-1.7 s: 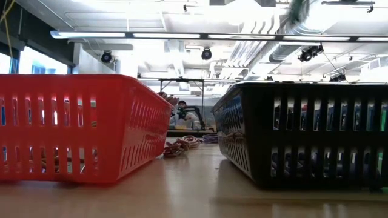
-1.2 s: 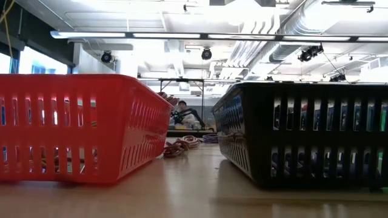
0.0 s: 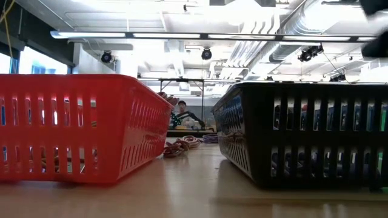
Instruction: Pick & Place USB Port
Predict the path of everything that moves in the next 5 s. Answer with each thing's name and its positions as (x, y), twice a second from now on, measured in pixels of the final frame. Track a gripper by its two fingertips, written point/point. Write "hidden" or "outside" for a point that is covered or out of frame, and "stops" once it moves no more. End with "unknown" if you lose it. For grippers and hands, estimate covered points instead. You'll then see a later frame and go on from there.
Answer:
purple coiled USB cable: (221, 139) (221, 139) (221, 139) (221, 139) (221, 139) (221, 139) (221, 139) (221, 139) (221, 139) hidden (270, 8)
robot's left gripper: outside outside outside outside (136, 15)/(136, 12) (137, 15)/(137, 12) (140, 14)/(141, 12) (137, 21)/(138, 21) (136, 29)/(137, 29) (138, 28)/(139, 28) (143, 26)/(145, 27)
robot's right gripper: outside outside outside outside (244, 34)/(237, 35) (240, 93)/(235, 94) (233, 121)/(228, 122) (234, 132)/(230, 132) (234, 142)/(231, 141) (234, 139)/(234, 139) (242, 60)/(242, 60)

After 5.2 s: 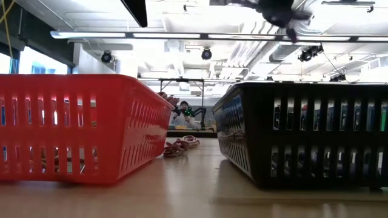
purple coiled USB cable: (270, 8) (306, 2) (267, 11) (262, 41) (258, 71) (253, 101) stops
black plastic basket: (303, 134) (303, 134) (303, 134) (306, 135) (309, 135) stops
robot's left gripper: (143, 26)/(145, 27) (151, 24)/(156, 23) (143, 23)/(148, 25) (141, 23)/(142, 27) (138, 26)/(137, 29) (138, 26)/(137, 29) (138, 26)/(137, 29) (139, 25)/(122, 19) (184, 23)/(171, 25) (197, 89)/(183, 91) (194, 121)/(177, 123)
robot's right gripper: (258, 15)/(257, 15) outside (245, 14)/(245, 15) (243, 50)/(243, 51) (260, 99)/(261, 100) (248, 102)/(259, 112) (250, 80)/(264, 96) (277, 19)/(279, 32) (309, 41)/(307, 46) (306, 40)/(304, 45) (305, 40)/(304, 45)

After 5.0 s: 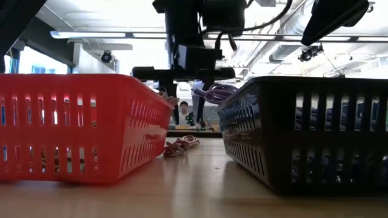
pink coiled USB cable: (180, 146) (180, 146) (183, 146) (191, 145) (185, 112) (164, 61) (99, 43) hidden hidden hidden hidden
robot's left gripper: (194, 121)/(177, 123) (198, 121)/(179, 123) (196, 138)/(176, 140) (189, 150)/(187, 150) (187, 112)/(186, 112) (164, 63)/(163, 63) (105, 29)/(102, 29) (114, 78)/(112, 78) (114, 107)/(108, 107) (119, 106)/(110, 107) (125, 105)/(106, 107)
robot's right gripper: (305, 40)/(304, 45) (303, 39)/(301, 44) (306, 35)/(304, 41) (306, 36)/(304, 42) (306, 35)/(303, 40) (307, 24)/(304, 30) outside outside outside stops

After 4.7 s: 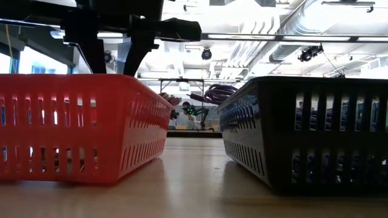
robot's left gripper: (120, 106)/(111, 107) (129, 104)/(96, 107) outside outside outside outside (90, 3)/(90, 3) (85, 10)/(85, 10) (89, 24)/(89, 24) (90, 38)/(90, 38) (89, 44)/(89, 44)
robot's right gripper: outside outside outside outside outside outside outside (326, 2)/(326, 2) (324, 11)/(324, 11) (322, 19)/(322, 19) (312, 26)/(312, 26)

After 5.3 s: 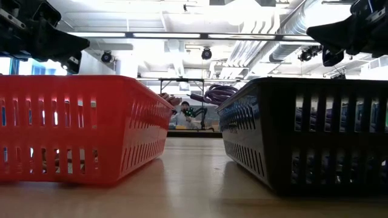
robot's left gripper: (88, 48)/(88, 48) (88, 48)/(88, 48) (87, 48)/(87, 48) (85, 55)/(85, 55) stops
robot's right gripper: (308, 30)/(308, 30) (307, 46)/(307, 46) stops

